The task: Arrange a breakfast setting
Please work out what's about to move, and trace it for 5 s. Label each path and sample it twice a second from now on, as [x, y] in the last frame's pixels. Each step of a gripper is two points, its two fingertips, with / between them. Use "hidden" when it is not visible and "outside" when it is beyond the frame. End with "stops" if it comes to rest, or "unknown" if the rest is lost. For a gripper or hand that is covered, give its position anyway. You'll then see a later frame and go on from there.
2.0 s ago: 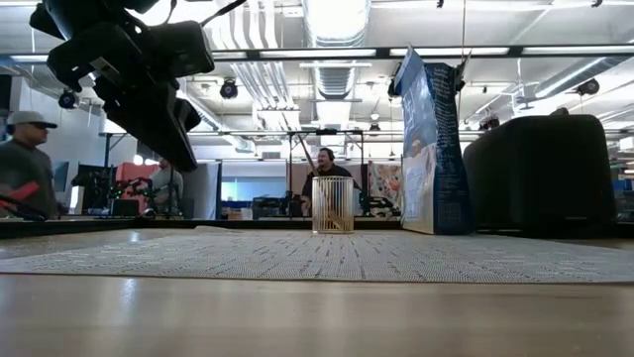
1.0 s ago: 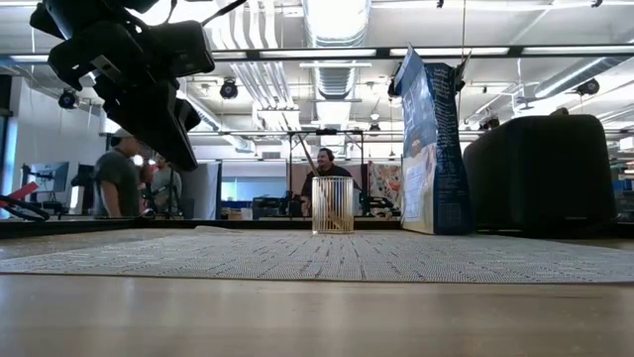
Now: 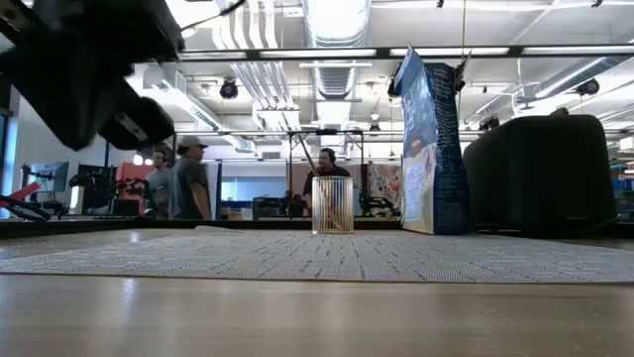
coral red bowl: hidden hidden hidden hidden hidden hidden hidden hidden [207, 96] [254, 161] [294, 203]
robot's left gripper: [80, 142]/[79, 142] outside outside outside outside outside outside [155, 72]/[154, 72] [257, 94]/[257, 94] [294, 160]/[293, 160] [308, 156]/[307, 157]

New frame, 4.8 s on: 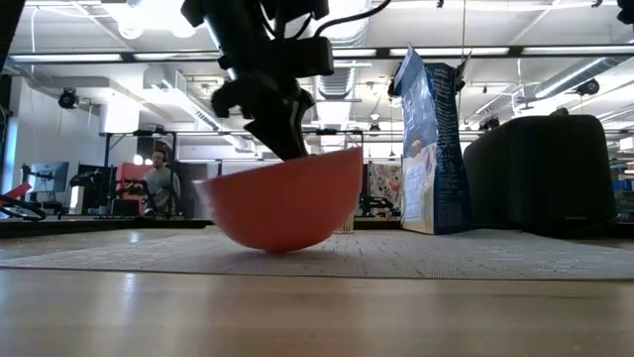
coral red bowl: [282, 200] [306, 206] stops
robot's left gripper: [302, 167]/[302, 167] [302, 147]/[299, 148] [237, 119]/[232, 113] [48, 110]/[28, 100] outside outside outside outside outside outside outside

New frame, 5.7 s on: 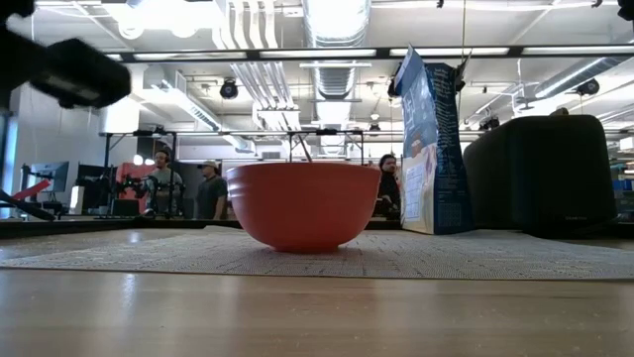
pink plate: hidden [69, 25] [117, 35] [133, 19] [249, 4] [289, 3] [335, 8] [355, 9] [363, 8] [370, 9] [376, 10]
robot's left gripper: outside [144, 45]/[144, 45] [297, 19]/[297, 19] outside outside [307, 16]/[307, 15] [317, 50]/[317, 50] [331, 48]/[331, 48] [334, 50]/[334, 50] [337, 49]/[337, 49] [351, 40]/[351, 40]
robot's right gripper: outside outside outside outside outside outside outside outside outside outside/[493, 18] outside/[474, 12]

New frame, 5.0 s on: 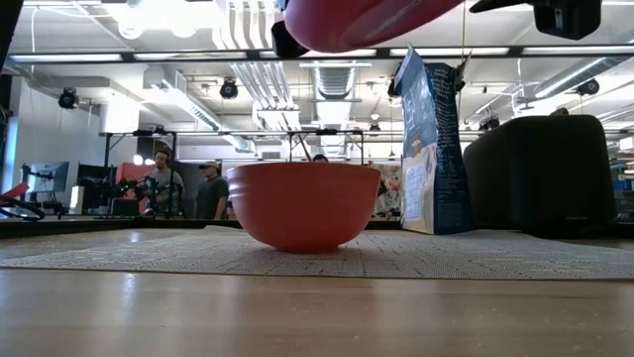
pink plate: [376, 10] [392, 11] [391, 7] [455, 38] [523, 110] [520, 178] [505, 217] [510, 229] [513, 238] stops
robot's left gripper: [351, 40]/[351, 40] [358, 35]/[358, 35] [361, 31]/[363, 25] [363, 6]/outside outside outside outside [241, 54]/[240, 40] [180, 172]/[179, 171] [177, 226]/[177, 226] [149, 250]/[149, 250]
robot's right gripper: outside/[474, 12] outside/[469, 7] outside/[465, 0] [478, 14]/[481, 23] [532, 93]/[537, 97] [525, 131]/[529, 132] [500, 153]/[504, 154] [517, 144]/[522, 147] [544, 152]/[546, 151] [561, 166]/[561, 166] [558, 169]/[559, 169]

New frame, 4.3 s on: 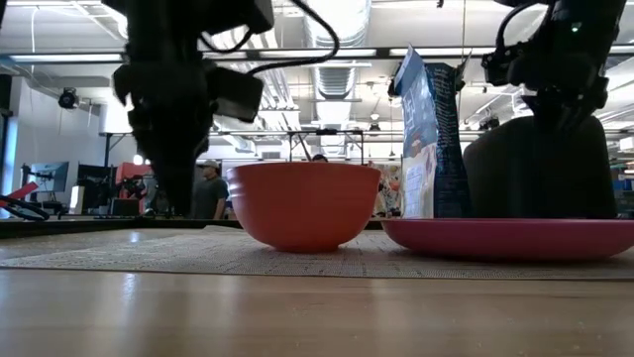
coral red bowl: [303, 205] [303, 205] [287, 204] [272, 204] [263, 204] stops
pink plate: [513, 238] [513, 238] [502, 239] [490, 239] [481, 240] stops
grey woven placemat: [337, 253] [337, 253] [322, 255] [311, 257] [305, 257] stops
robot's left gripper: [188, 209]/[188, 209] [155, 246]/[155, 246] [112, 256]/[112, 256] [86, 258]/[86, 258] [91, 245]/[91, 245] [125, 169]/[125, 169] [59, 107]/[51, 100] [26, 64]/[21, 58] outside outside outside
robot's right gripper: [550, 159]/[551, 159] [562, 169]/[562, 169] [553, 169]/[553, 169] [521, 187]/[521, 187] [510, 201]/[510, 201] [486, 182]/[488, 182] [475, 142]/[479, 147] [462, 101]/[467, 105] [462, 110]/[466, 113] stops

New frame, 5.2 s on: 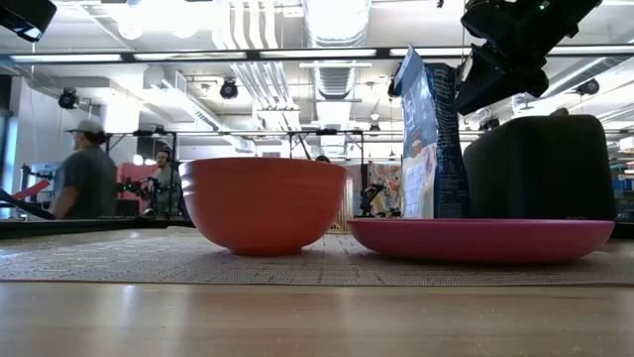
translucent orange cup: hidden hidden hidden [54, 160] [127, 169] [191, 180] [205, 187] [212, 191] stops
robot's left gripper: outside outside outside outside [140, 130]/[140, 130] [180, 161]/[180, 161] [201, 152]/[201, 152] [206, 149]/[205, 148] [233, 98]/[235, 92] [205, 3]/outside [196, 33]/[197, 23]

